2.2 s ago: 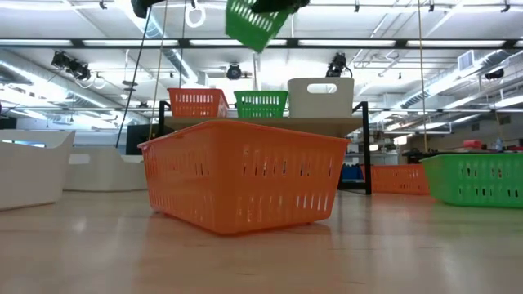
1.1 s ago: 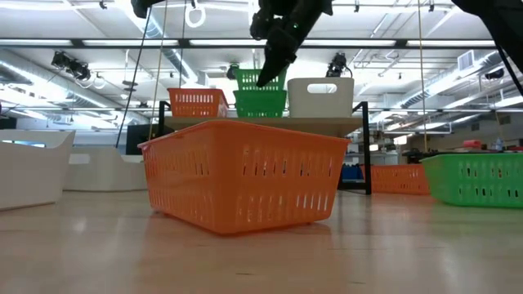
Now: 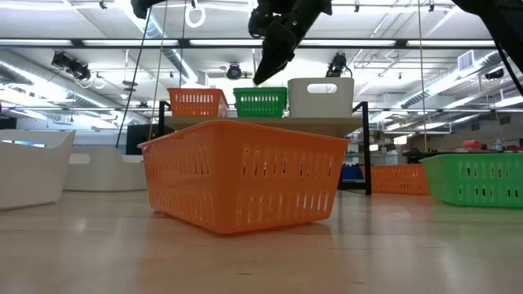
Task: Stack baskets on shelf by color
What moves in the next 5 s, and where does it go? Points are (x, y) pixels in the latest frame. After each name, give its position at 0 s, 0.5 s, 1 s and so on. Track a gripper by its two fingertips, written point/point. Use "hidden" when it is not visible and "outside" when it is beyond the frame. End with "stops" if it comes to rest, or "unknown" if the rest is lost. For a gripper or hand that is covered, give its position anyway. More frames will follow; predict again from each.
orange slotted basket: (244, 175) (244, 175) (244, 175) (244, 175) (244, 175) (244, 175) (244, 175) (237, 172) (225, 169) (213, 165) (208, 130)
robot's left gripper: outside outside (192, 7)/outside (194, 20)/(189, 4) (183, 35)/(175, 17) (205, 20)/outside (276, 63)/(284, 27) (263, 135)/(288, 117) (270, 213)/(295, 219) (233, 214)/(233, 215) (197, 46)/(197, 46)
robot's right gripper: (253, 80)/(253, 82) (270, 51)/(267, 58) (289, 64)/(283, 73) (340, 29)/(320, 45) (336, 26)/(313, 45) (402, 95)/(374, 105) outside/(513, 117) outside/(500, 112) outside/(499, 112) outside/(493, 111) outside/(484, 108)

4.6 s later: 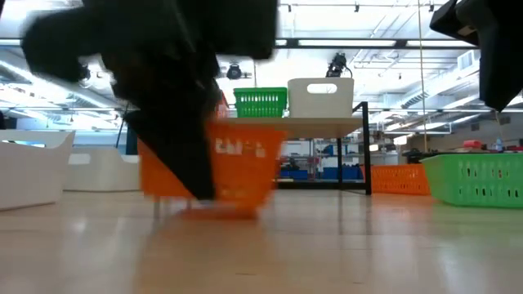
orange slotted basket: (211, 164) (207, 121) (204, 78) (202, 67) (200, 79) (200, 83) (200, 93) (200, 100) stops
robot's left gripper: (211, 190)/(211, 190) (192, 36)/(192, 36) (205, 56)/(205, 56) (198, 71)/(198, 71) (191, 89)/(191, 88) (199, 86)/(197, 85) (203, 75)/(202, 74) (192, 80)/(192, 79) (193, 80)/(193, 80) (206, 100)/(205, 99) (194, 103)/(192, 102)
robot's right gripper: outside/(493, 111) (519, 101)/(476, 107) (437, 93)/(408, 100) (422, 105)/(396, 109) (416, 113)/(395, 116) stops

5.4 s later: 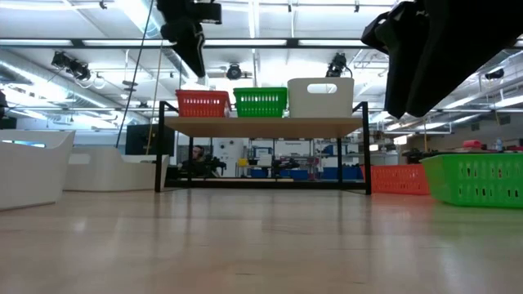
robot's left gripper: (202, 75)/(200, 76) (208, 101)/(207, 102) (201, 103)/(199, 102) (195, 102)/(192, 101) (193, 91)/(191, 90) (197, 31)/(194, 25) outside outside outside outside outside
robot's right gripper: (414, 115)/(393, 118) (414, 115)/(393, 118) (414, 116)/(393, 118) (413, 116)/(392, 118) (401, 119)/(382, 121) (402, 126)/(384, 128) (423, 130)/(411, 129) (503, 78)/(487, 81) outside (472, 128)/(476, 122) (443, 132)/(448, 130)

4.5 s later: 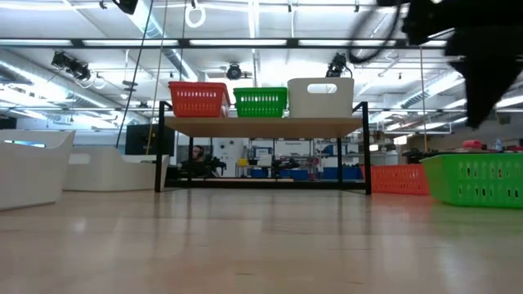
white bin with handles: (23, 169) (23, 169) (23, 169) (23, 169) (23, 169) (23, 169) (23, 169) (23, 169) (24, 169) (33, 168) (41, 166)
robot's left gripper: outside outside outside outside outside (57, 25)/(40, 8) outside outside outside outside outside
robot's right gripper: (472, 128)/(476, 122) (443, 132)/(448, 130) (426, 128)/(433, 128) (384, 125)/(393, 126) (310, 76)/(316, 87) (353, 80)/(352, 89) (366, 83)/(361, 90) (373, 79)/(368, 87) (374, 74)/(369, 84) (380, 73)/(374, 83) (379, 68)/(373, 80)

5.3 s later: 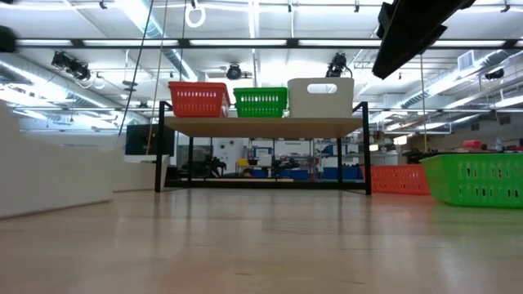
white bin with handles: (46, 166) (142, 165) (238, 165) (257, 165) (257, 165) (257, 165) (257, 166) (259, 166) (277, 119) (298, 60) (316, 18)
robot's left gripper: outside (195, 132)/(194, 132) (234, 120)/(228, 114) outside outside (172, 15)/outside outside outside outside stops
robot's right gripper: (385, 66)/(378, 79) (450, 40)/(430, 60) (426, 42)/(412, 59) (341, 22)/(337, 39) (277, 92)/(279, 99) (239, 98)/(246, 109) (237, 137)/(246, 139) (238, 153)/(243, 154) (254, 111)/(254, 111) outside (308, 13)/(308, 13)

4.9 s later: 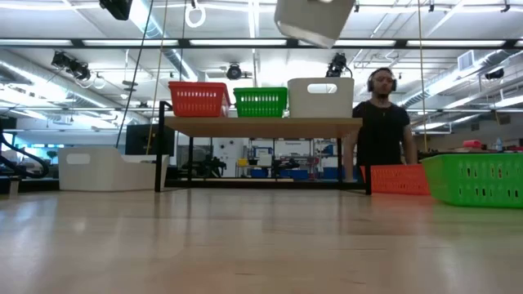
white bin with handles: (315, 13) (322, 38) (327, 54) (324, 71) (323, 75) (326, 72) (324, 75) (323, 84) (323, 88) (320, 89) (317, 89)
robot's right gripper: outside (318, 36)/(318, 36) (324, 47)/(324, 47) (316, 62)/(316, 62) (318, 58)/(318, 58) (319, 58)/(319, 58) (317, 54)/(316, 55) (320, 47)/(319, 50) (326, 30)/(324, 36) (334, 76)/(333, 80) (326, 85)/(326, 88)

